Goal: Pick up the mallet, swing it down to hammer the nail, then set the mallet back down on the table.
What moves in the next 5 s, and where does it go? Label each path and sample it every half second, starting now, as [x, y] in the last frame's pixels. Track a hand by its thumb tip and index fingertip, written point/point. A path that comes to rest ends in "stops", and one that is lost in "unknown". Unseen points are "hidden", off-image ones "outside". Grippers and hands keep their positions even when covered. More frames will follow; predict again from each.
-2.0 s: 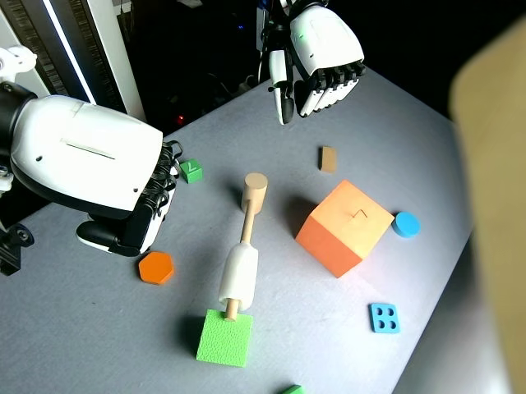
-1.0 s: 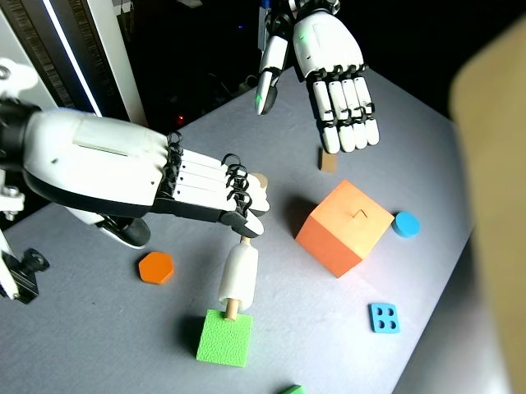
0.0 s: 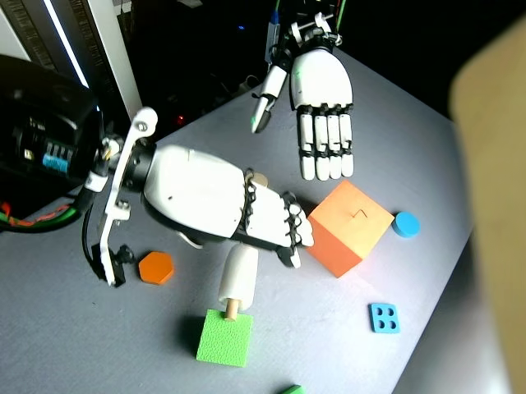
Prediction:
wooden mallet with white grip: [242, 250] [242, 250] [242, 250] [242, 250] [242, 250] [242, 250] [239, 247] [228, 251] [217, 263] [245, 260] [287, 250]
left robot hand: [204, 245]/[311, 232] [218, 263]/[312, 257] [221, 267]/[308, 260] [224, 271]/[303, 263] [226, 275]/[299, 265] [226, 276]/[295, 266] [228, 270]/[273, 262] [214, 267]/[244, 261] [193, 278]/[227, 272] [217, 276]/[254, 269] [260, 267]/[296, 259]
right robot hand: [256, 132]/[308, 179] [270, 142]/[326, 185] [272, 147]/[328, 190] [273, 152]/[329, 194] [273, 156]/[330, 198] stops

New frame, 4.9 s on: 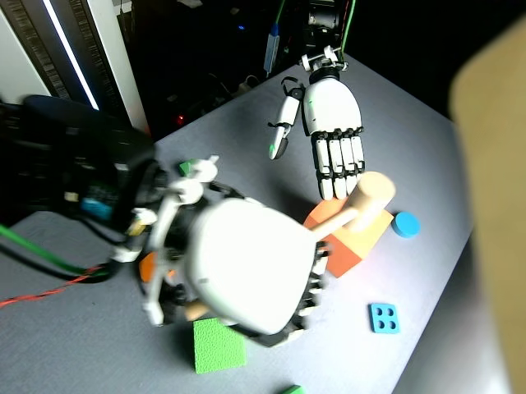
wooden mallet with white grip: [287, 250] [288, 252] [288, 254] [283, 253] [279, 253] [318, 240] [289, 252] [225, 238] [213, 226] [231, 228] [244, 237]
left robot hand: [259, 267]/[296, 259] [262, 267]/[298, 260] [263, 267]/[299, 261] [257, 268]/[294, 261] [251, 268]/[288, 261] [293, 254]/[330, 249] [266, 265]/[301, 261] [205, 252]/[242, 246] [196, 239]/[231, 234] [215, 241]/[251, 237] [223, 249]/[266, 243]
right robot hand: [273, 158]/[327, 199] [273, 159]/[327, 199] [273, 159]/[327, 200] [273, 159]/[327, 200] [273, 159]/[327, 200] [273, 159]/[327, 200] [274, 159]/[327, 200] [274, 159]/[328, 201] [276, 158]/[329, 200] [277, 151]/[332, 196] [277, 142]/[335, 192]

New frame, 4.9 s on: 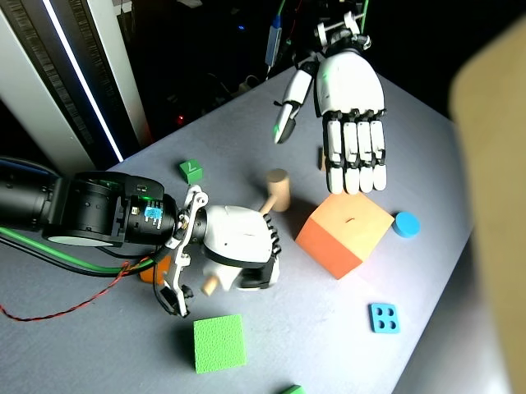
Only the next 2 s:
wooden mallet with white grip: [243, 236] [247, 241] [251, 246] stops
left robot hand: [228, 250]/[265, 245] [205, 242]/[272, 238] [182, 235]/[279, 231] [157, 231]/[253, 222] [127, 233]/[178, 210]
right robot hand: [278, 143]/[336, 193] [274, 137]/[330, 188] [271, 130]/[324, 183] [268, 130]/[311, 171] [265, 138]/[291, 145]

